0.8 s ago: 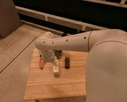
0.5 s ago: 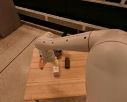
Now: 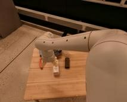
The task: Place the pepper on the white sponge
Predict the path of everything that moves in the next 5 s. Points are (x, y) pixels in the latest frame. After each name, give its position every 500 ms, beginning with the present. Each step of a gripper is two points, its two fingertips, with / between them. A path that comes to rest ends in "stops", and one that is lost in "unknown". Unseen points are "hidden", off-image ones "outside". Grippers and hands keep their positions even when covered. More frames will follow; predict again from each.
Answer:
robot's right gripper: (44, 67)/(57, 66) (44, 67)/(57, 66) (44, 67)/(57, 66) (44, 67)/(57, 66) (40, 67)/(51, 63) (35, 67)/(47, 62) (35, 66)/(46, 62) (38, 65)/(48, 60) (34, 61)/(43, 56) (33, 61)/(42, 56) (34, 63)/(44, 59)

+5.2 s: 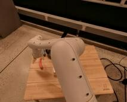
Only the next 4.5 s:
red chili pepper: (41, 63) (41, 63) (40, 61) (40, 59) (39, 57) (39, 55) (39, 53) hidden (40, 50) (41, 52)
robot's right gripper: (34, 64)/(43, 60) (36, 65)/(45, 62) (36, 66)/(42, 63) (38, 64)/(39, 63) (39, 58)/(39, 57) (39, 57)/(39, 57) (39, 54)/(40, 54) (41, 53)/(41, 53) (41, 52)/(42, 51) (38, 54)/(45, 51)

